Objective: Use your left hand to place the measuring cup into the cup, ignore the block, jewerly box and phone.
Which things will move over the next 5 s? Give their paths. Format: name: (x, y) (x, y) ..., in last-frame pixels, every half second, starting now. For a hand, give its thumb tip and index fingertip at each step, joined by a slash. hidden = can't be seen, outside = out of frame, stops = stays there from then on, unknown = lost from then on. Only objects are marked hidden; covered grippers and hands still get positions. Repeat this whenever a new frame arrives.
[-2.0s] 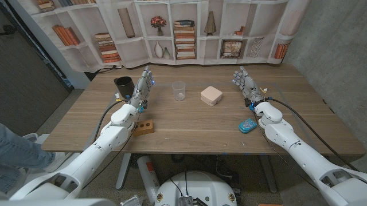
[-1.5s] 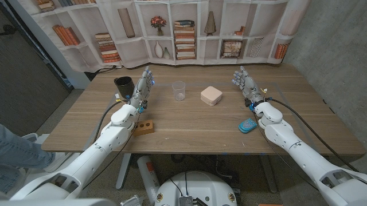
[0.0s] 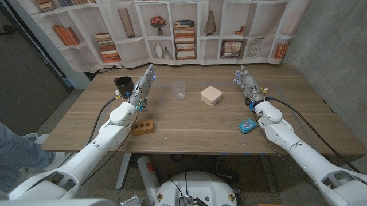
left robot hand: (154, 69)/(151, 64) (153, 70)/(151, 64) (153, 69)/(151, 64) (154, 69)/(153, 64) (156, 67)/(154, 64) (160, 68)/(155, 63) (163, 70)/(157, 62) (166, 70)/(158, 61) (169, 71)/(159, 61) (173, 73)/(162, 61) (175, 76)/(165, 62)

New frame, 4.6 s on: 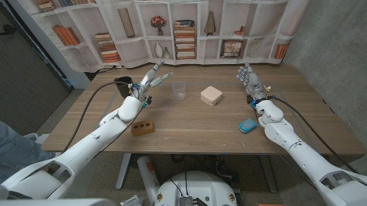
left robot hand: (173, 73)/(163, 61) (175, 76)/(166, 62) (178, 79)/(169, 64) (179, 81)/(169, 66) (179, 84)/(170, 68) (180, 86)/(171, 70) (180, 88)/(172, 71) (183, 89)/(174, 72) (186, 90)/(177, 74) (188, 92)/(179, 75) (190, 92)/(180, 75)
right robot hand: (247, 62)/(240, 67) (247, 63)/(240, 68) (248, 63)/(241, 68) (248, 64)/(241, 68) (249, 64)/(242, 69) (249, 65)/(242, 69) (249, 65)/(242, 70) (249, 66)/(241, 71) (249, 66)/(242, 72) (250, 67)/(243, 72) (251, 68)/(245, 73)

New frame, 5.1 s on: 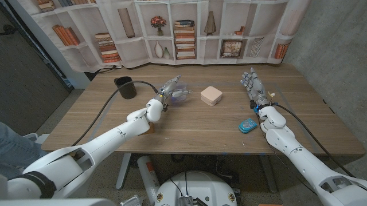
clear plastic measuring cup: (180, 91) (183, 91) (184, 92) (183, 91) (183, 91) (182, 90) (181, 88) (180, 87) (179, 85) stops
left robot hand: (190, 92)/(181, 76) (190, 93)/(183, 79) (190, 93)/(185, 81) (190, 93)/(185, 81) (189, 93)/(184, 81) (188, 92)/(183, 81) (186, 90)/(182, 79) (186, 89)/(182, 78) (186, 88)/(181, 77) (185, 87)/(180, 76) (184, 86)/(179, 74)

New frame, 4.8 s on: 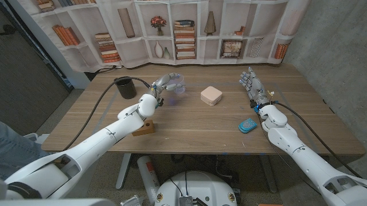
clear plastic measuring cup: (178, 84) (177, 83) (176, 82) (174, 81) (171, 79) (168, 77) (165, 76) (161, 75) (158, 75) (154, 74) (150, 73)
left robot hand: (184, 86)/(179, 75) (183, 85)/(179, 74) (182, 83)/(177, 73) (180, 82)/(175, 72) (177, 81)/(173, 70) (174, 79)/(170, 68) (171, 78)/(166, 67) (167, 77)/(162, 66) (164, 76)/(159, 65) (160, 75)/(155, 64) (156, 75)/(151, 64)

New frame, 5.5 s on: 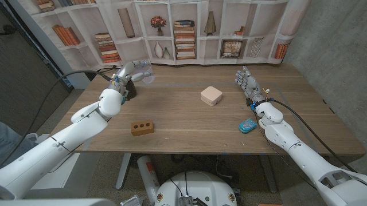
clear plastic measuring cup: (146, 73) (142, 71) (138, 69) (132, 69) (127, 70) (121, 70) (117, 70) (115, 69) (113, 68) (113, 68) (116, 69)
left robot hand: (151, 74)/(146, 63) (147, 72)/(142, 61) (144, 70)/(138, 60) (139, 70)/(133, 60) (134, 70)/(127, 60) (128, 70)/(122, 60) (124, 70)/(118, 60) (122, 68)/(115, 59) (121, 67)/(113, 58) (121, 67)/(112, 58) (123, 68)/(116, 59)

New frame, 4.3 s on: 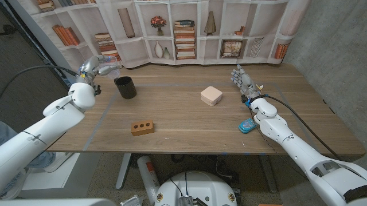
clear plastic measuring cup: (112, 68) (115, 68) (118, 69) (120, 71) (121, 73) (123, 76) (125, 78) (126, 80) (128, 82) (129, 84) (130, 87)
left robot hand: (120, 66)/(111, 58) (122, 67)/(114, 59) (125, 68)/(117, 60) (126, 70)/(120, 62) (128, 72)/(121, 65) (130, 75)/(124, 68) (131, 75)/(124, 68) (132, 75)/(124, 67) (132, 76)/(123, 66) (132, 75)/(122, 65) (132, 73)/(121, 64)

